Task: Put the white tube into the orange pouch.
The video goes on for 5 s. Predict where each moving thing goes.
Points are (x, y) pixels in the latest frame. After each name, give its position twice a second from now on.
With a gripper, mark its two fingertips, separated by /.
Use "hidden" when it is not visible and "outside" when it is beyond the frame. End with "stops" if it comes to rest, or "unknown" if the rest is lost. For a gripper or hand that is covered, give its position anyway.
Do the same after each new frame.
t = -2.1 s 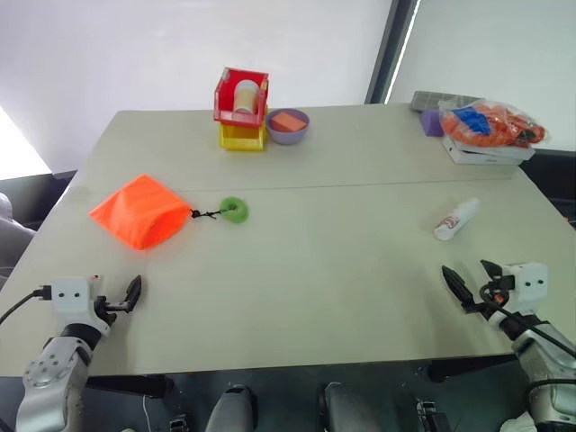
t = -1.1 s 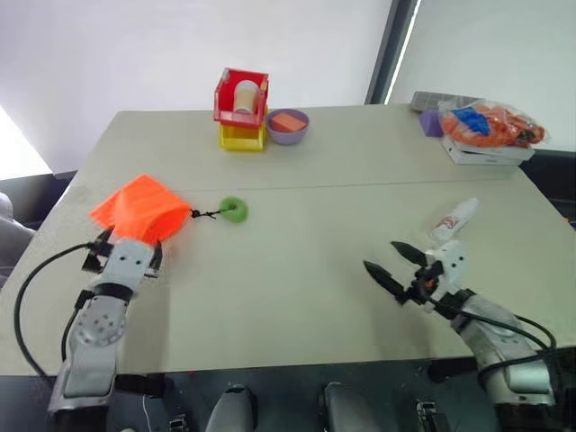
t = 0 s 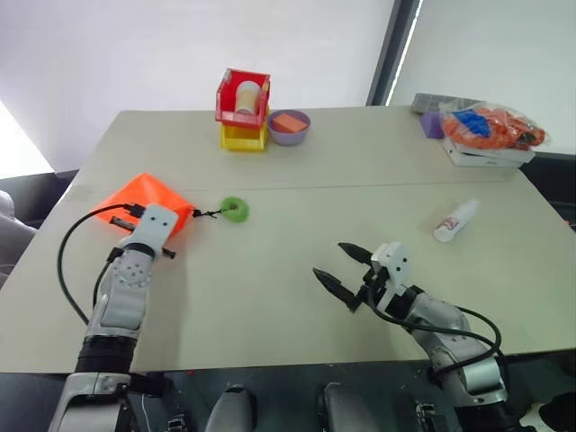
orange drawstring pouch: (144, 210) (188, 216) (230, 227) (248, 233) (248, 233) (247, 233) (245, 231) (244, 229) (243, 229) (243, 229) (250, 237)
green ring: (234, 210) (249, 211) (268, 213) (274, 214) (274, 214) (274, 214) (274, 214) (274, 214) (274, 214) (274, 214) (284, 221)
white tube: (456, 220) (456, 220) (456, 220) (455, 220) (452, 218) (434, 211) (366, 225) (302, 256) (274, 243) (256, 239) (258, 245)
left gripper: (156, 217)/(163, 220) (201, 225)/(208, 228) (234, 235)/(240, 238) (258, 240)/(264, 243) (262, 238)/(268, 240) (260, 238)/(267, 240) (254, 233)/(259, 236) (257, 231)/(263, 235) (266, 229)/(274, 238) (267, 239)/(275, 246) (241, 249)/(247, 251)
right gripper: (312, 267)/(337, 243) (355, 249)/(384, 233) (407, 228)/(443, 224) (435, 220)/(467, 223) (433, 218)/(461, 224) (425, 220)/(443, 219) (364, 243)/(382, 232) (308, 273)/(322, 257) (278, 256)/(291, 240) (267, 251)/(276, 237) (276, 259)/(295, 231)

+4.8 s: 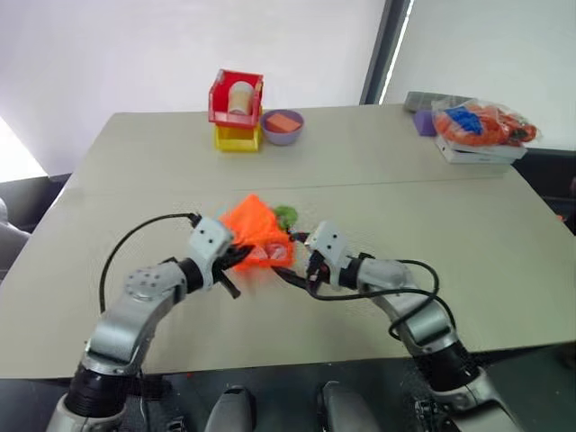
orange drawstring pouch: (253, 235) (243, 242) (241, 244) (248, 244) (251, 245) (251, 244) (250, 240) stops
green ring: (284, 218) (286, 229) (287, 231) (314, 222) (330, 204) (332, 191) (326, 179) (309, 197) (333, 190) (354, 198) (350, 193)
left gripper: (249, 245)/(255, 247) (225, 256)/(232, 260) (206, 249)/(218, 259) (203, 220)/(217, 230) (255, 209)/(272, 225) (277, 214)/(295, 234) (273, 220)/(293, 240) (271, 216)/(294, 238) (265, 217)/(290, 238) (265, 213)/(291, 236) (306, 212)/(323, 249)
right gripper: (271, 266)/(288, 236) (285, 243)/(309, 222) (289, 235)/(305, 222) (321, 224)/(329, 218) (340, 206)/(347, 202) (343, 193)/(350, 189) (337, 181)/(345, 177) (320, 197)/(329, 192) (343, 192)/(352, 188) (363, 200)/(371, 197) (360, 195)/(368, 192)

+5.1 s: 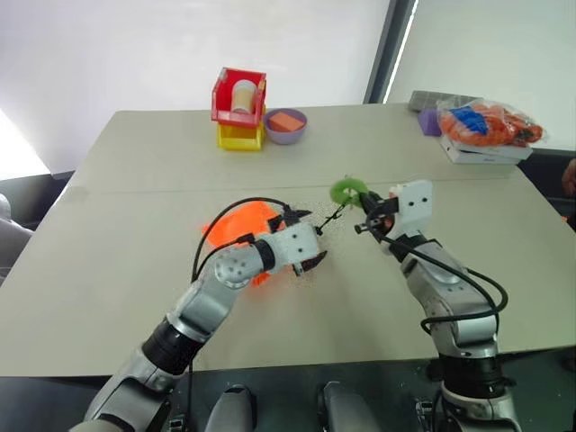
orange drawstring pouch: (254, 240) (252, 240) (252, 239) (252, 238) (251, 238) (251, 238) (251, 238) (250, 238) (248, 238) (245, 238) (242, 239)
green ring: (349, 192) (339, 192) (334, 190) (327, 186) (320, 190) (319, 191) (317, 192) (312, 194) (328, 193) (343, 191) (353, 196)
left gripper: (312, 212)/(328, 251) (312, 217)/(330, 252) (306, 221)/(322, 253) (301, 219)/(325, 241) (299, 214)/(328, 234) (300, 219)/(322, 235) (301, 226)/(314, 235) (301, 231)/(307, 236) (293, 242)/(299, 247) (285, 252)/(292, 258) (269, 260)/(278, 267)
right gripper: (359, 194)/(367, 191) (349, 194)/(357, 191) (344, 193)/(352, 189) (338, 187)/(347, 183) (332, 191)/(341, 186) (330, 192)/(340, 187) (329, 193)/(338, 188) (324, 195)/(333, 190) (339, 193)/(348, 187) (354, 190)/(362, 185) (366, 196)/(375, 189)

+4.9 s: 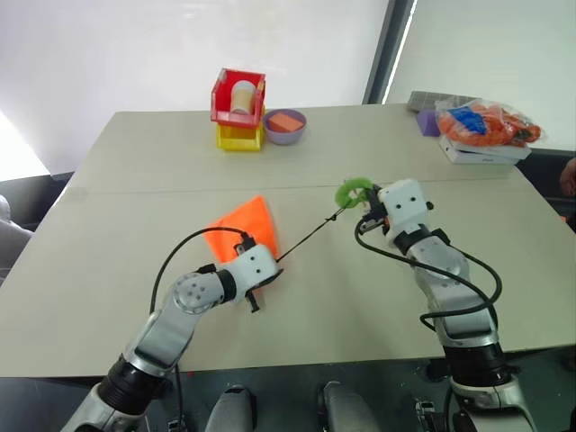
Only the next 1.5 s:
green ring: (356, 193) (342, 208) (329, 223) (324, 229)
left gripper: (276, 263)/(284, 269) (241, 249)/(257, 260) (206, 235)/(230, 252) (176, 246)/(204, 263)
right gripper: (365, 191)/(373, 185) (369, 215)/(385, 204) (373, 240)/(397, 223) (382, 257)/(409, 238)

